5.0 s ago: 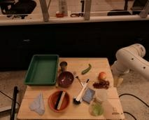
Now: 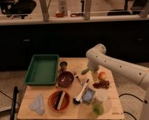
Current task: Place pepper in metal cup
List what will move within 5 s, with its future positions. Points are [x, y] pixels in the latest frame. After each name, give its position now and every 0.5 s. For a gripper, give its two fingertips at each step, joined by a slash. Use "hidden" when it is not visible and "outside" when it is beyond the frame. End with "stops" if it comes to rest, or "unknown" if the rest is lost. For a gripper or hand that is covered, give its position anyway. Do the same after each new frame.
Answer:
green pepper: [87, 70] [87, 70] [87, 70] [87, 70] [87, 70] [87, 70] [87, 70] [87, 70] [87, 69] [88, 68] [89, 66]
robot's right gripper: [94, 82]/[87, 69] [93, 81]/[86, 69] [92, 81]/[85, 69] [91, 81]/[86, 69] [91, 81]/[86, 69] [91, 81]/[87, 69] [91, 81]/[86, 69] [90, 80]/[84, 69] [89, 76]/[85, 70] [88, 72]/[88, 71] [89, 69]/[88, 69]

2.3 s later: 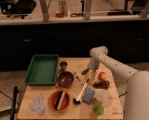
green pepper: [87, 70] [87, 70] [87, 70] [87, 70] [88, 69] [89, 67] [88, 66] [87, 66] [85, 65] [84, 65] [83, 64]
robot's right gripper: [91, 81]/[87, 69] [92, 81]/[88, 70] [91, 81]/[85, 70] [90, 78]/[84, 70] [88, 74]/[86, 71] [88, 70]/[88, 69] [88, 68]/[88, 67] [87, 68]/[87, 67] [85, 67]/[85, 66] [84, 66]/[83, 65] [82, 65]/[81, 65]

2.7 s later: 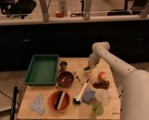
green pepper: [89, 66] [88, 66] [86, 65] [85, 65] [83, 65] [82, 64] [81, 64] [79, 63] [78, 63] [76, 62] [75, 62]
robot's right gripper: [89, 69]/[88, 69] [88, 68]/[87, 68] [86, 67]/[86, 67] [85, 67]/[84, 66] [83, 66]/[82, 65] [81, 65]/[81, 65] [80, 65]/[79, 64] [78, 65]/[78, 64] [77, 65]/[76, 64] [76, 65]/[75, 64] [75, 65]/[74, 64]

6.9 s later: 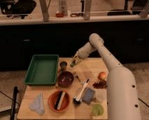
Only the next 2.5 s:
green pepper: [73, 63] [70, 62] [67, 62] [64, 63] [63, 64] [63, 64]
robot's right gripper: [73, 65]/[72, 64] [70, 65]/[69, 64] [67, 65]/[66, 64] [64, 65]/[63, 65] [63, 66]/[63, 65] [62, 66]/[62, 65]

